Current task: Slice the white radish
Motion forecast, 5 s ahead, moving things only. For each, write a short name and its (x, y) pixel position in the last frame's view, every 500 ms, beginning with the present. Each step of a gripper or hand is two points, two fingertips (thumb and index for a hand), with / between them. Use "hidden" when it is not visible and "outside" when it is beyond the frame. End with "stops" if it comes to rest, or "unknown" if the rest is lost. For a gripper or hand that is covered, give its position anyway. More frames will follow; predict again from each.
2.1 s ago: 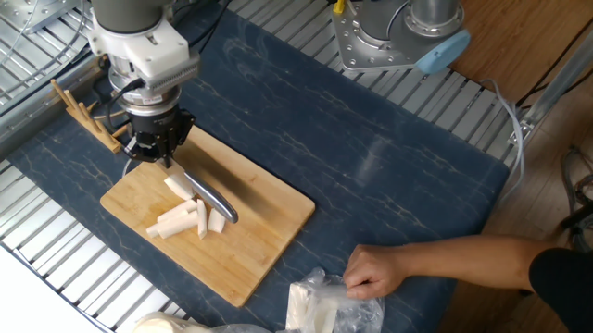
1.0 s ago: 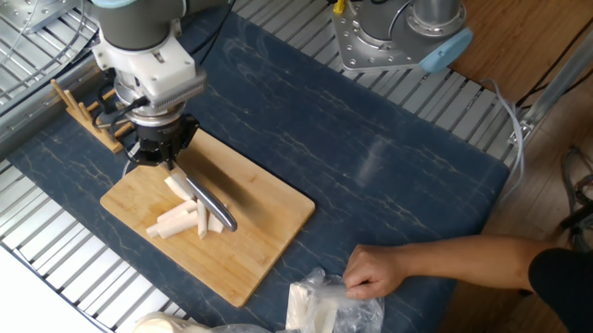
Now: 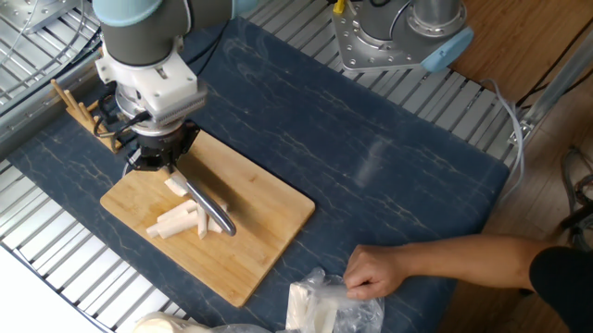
steel cleaver: (182, 182) (181, 183) (184, 184) (186, 179) (188, 170) (171, 178) (172, 173) (170, 165) (169, 148) (172, 133) (172, 129)
gripper: (168, 172)/(167, 173) (170, 178)/(169, 178) (176, 178)/(176, 179) (181, 166)/(180, 166) (185, 153)/(184, 154) (187, 163)/(186, 163) (187, 165)/(187, 165) (186, 155)/(186, 155) (177, 136)/(177, 136) (183, 124)/(183, 123) (183, 114)/(183, 113)

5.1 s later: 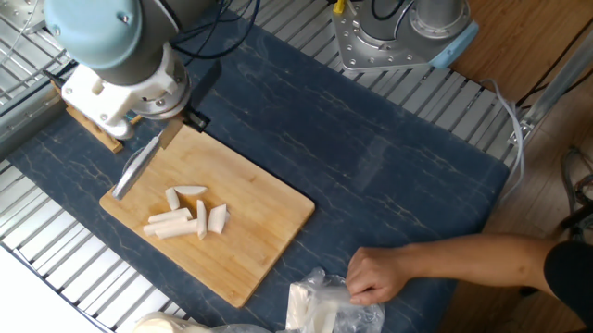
steel cleaver: (171, 128) (158, 120) (145, 113) (134, 107) (144, 111) (153, 115) (127, 102) (106, 89) stops
gripper: (184, 114)/(183, 114) (187, 119)/(186, 119) (150, 97)/(150, 97) (148, 93)/(148, 93) (189, 107)/(189, 107) (183, 114)/(182, 114) (144, 95)/(144, 95) (112, 75)/(112, 74) stops

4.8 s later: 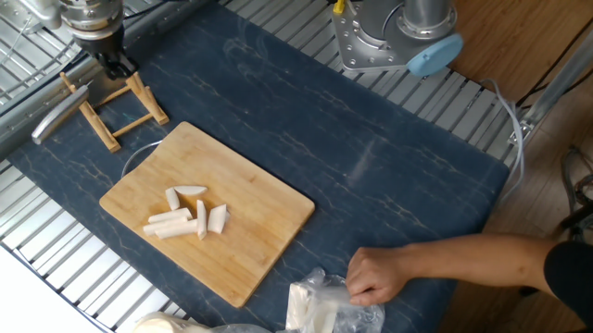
steel cleaver: (102, 87) (106, 86) (112, 84) (117, 83) (117, 83) (116, 84) (104, 79) (97, 76) (98, 80) (96, 84) (94, 91)
human hand: (351, 300)/(352, 291) (351, 300)/(352, 291) (351, 300)/(352, 291) (351, 300)/(352, 291) (352, 299)/(353, 291) (353, 296)/(354, 288) (339, 273)/(339, 265) (343, 280)/(345, 271) (339, 288)/(340, 279) stops
gripper: (117, 76)/(116, 76) (116, 70)/(116, 70) (135, 73)/(135, 73) (130, 78)/(129, 77) (136, 76)/(136, 76) (133, 78)/(133, 77) (117, 72)/(117, 72) (109, 75)/(109, 74) (112, 81)/(112, 80) (110, 85)/(110, 85) (107, 92)/(106, 92)

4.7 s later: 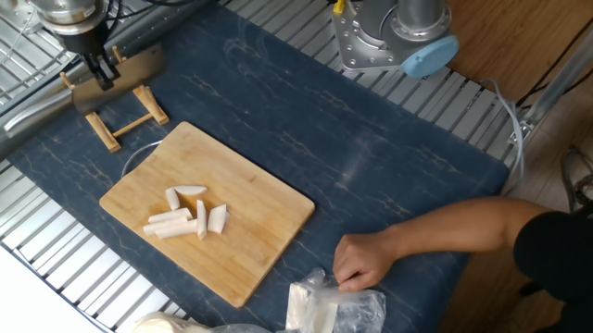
steel cleaver: (95, 86) (92, 94) (93, 101) (95, 109) (96, 117) (101, 117) (105, 118) (109, 118) (115, 116) (120, 114) (124, 113)
gripper: (109, 87)/(109, 87) (106, 94)/(106, 94) (106, 104)/(105, 103) (107, 113)/(106, 113) (111, 117)/(110, 117) (114, 121)/(109, 115) (122, 123)/(113, 114) (130, 121)/(117, 110) (133, 117)/(117, 104) (133, 111)/(116, 99) (134, 105)/(121, 95)

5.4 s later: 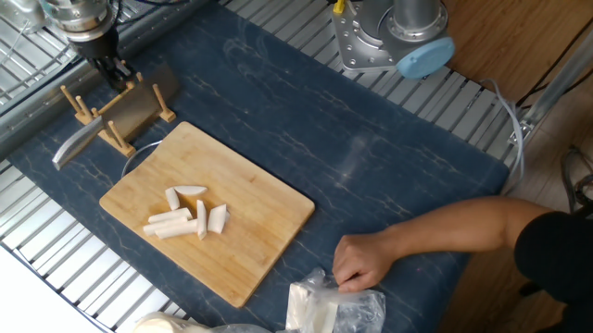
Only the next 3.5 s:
gripper: (121, 90)/(119, 88) (110, 91)/(109, 91) (107, 101)/(107, 101) (113, 109)/(113, 109) (118, 114)/(117, 113) (121, 116)/(120, 116) (122, 114)/(121, 114) (122, 101)/(122, 101)

